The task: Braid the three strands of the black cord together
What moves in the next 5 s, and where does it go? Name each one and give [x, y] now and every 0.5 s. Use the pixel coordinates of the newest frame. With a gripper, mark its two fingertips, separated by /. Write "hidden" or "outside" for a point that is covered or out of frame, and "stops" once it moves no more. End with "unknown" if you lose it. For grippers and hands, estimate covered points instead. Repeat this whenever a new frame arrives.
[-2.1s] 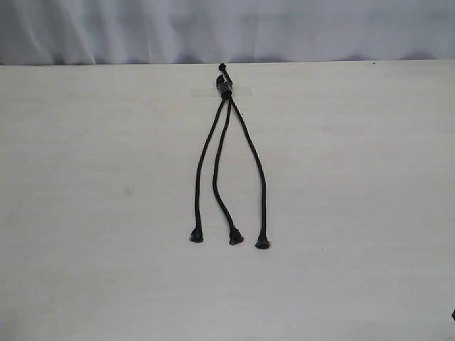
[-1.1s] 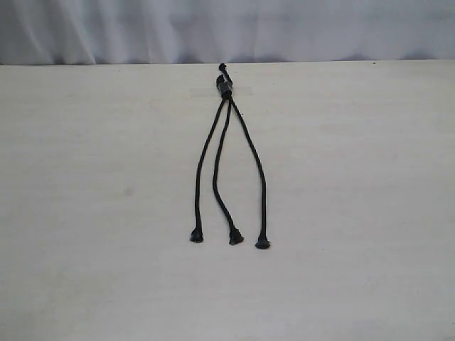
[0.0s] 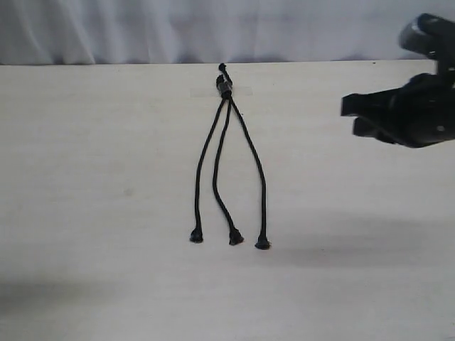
black three-strand cord: [227, 162] [227, 162] [227, 161] [222, 160] [216, 159] [221, 153] [240, 153] [247, 158] [247, 155] [246, 152] [244, 151]
robot's left gripper: outside outside [41, 166]/[42, 166] [42, 160]/[43, 160] [44, 157]/[44, 157] [37, 163]/[37, 163] [89, 179]/[89, 179] [164, 189]/[169, 191] [233, 175]/[259, 192] [257, 211]/[259, 212] [200, 148]/[202, 149]
robot's right gripper: [362, 127]/[365, 128] [232, 184]/[238, 182] [224, 209]/[227, 208] [157, 194]/[172, 193] [189, 206]/[214, 194] [218, 178]/[221, 177] [291, 173]/[294, 173] [287, 181]/[305, 182] [354, 111]/[378, 121] [354, 110]/[378, 121] [325, 115]/[348, 123]

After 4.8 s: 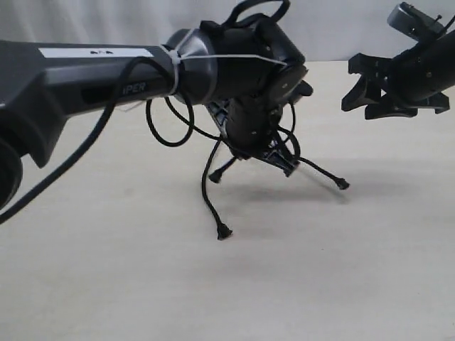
black three-strand cord: [245, 150] [241, 153] [236, 155] [235, 156] [235, 156] [238, 154] [243, 154] [248, 154] [245, 156] [244, 159] [245, 161]
robot's left gripper: [242, 156]/[243, 157] [181, 170]/[188, 174] [135, 137]/[164, 149] [97, 156]/[129, 161] [95, 181]/[128, 184] [158, 174]/[188, 177] [157, 182]/[188, 185] [200, 173]/[230, 179] [195, 203]/[221, 209] [227, 221]/[229, 221] [233, 224]/[235, 225]
robot's right gripper: [343, 105]/[366, 115] [293, 144]/[318, 143] [250, 190]/[276, 182] [197, 227]/[223, 212] [215, 222]/[218, 219] [241, 197]/[244, 196] [276, 179]/[278, 178] [309, 179]/[312, 178] [291, 205]/[294, 204] [288, 218]/[290, 218] [286, 194]/[288, 194]

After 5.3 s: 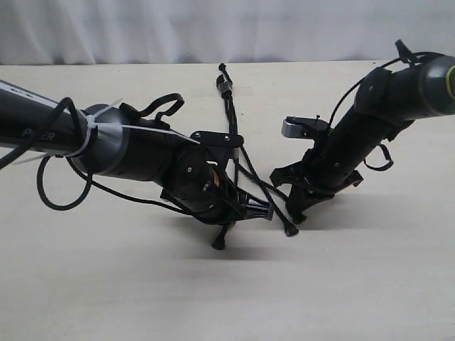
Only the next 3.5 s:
robot's left gripper: [233, 224]/[235, 225] [232, 227]/[235, 228] [109, 159]/[114, 160] outside outside outside outside outside
robot's right gripper: [291, 209]/[293, 208] [273, 223]/[282, 223] [358, 186]/[361, 186] [454, 161]/outside outside outside outside outside

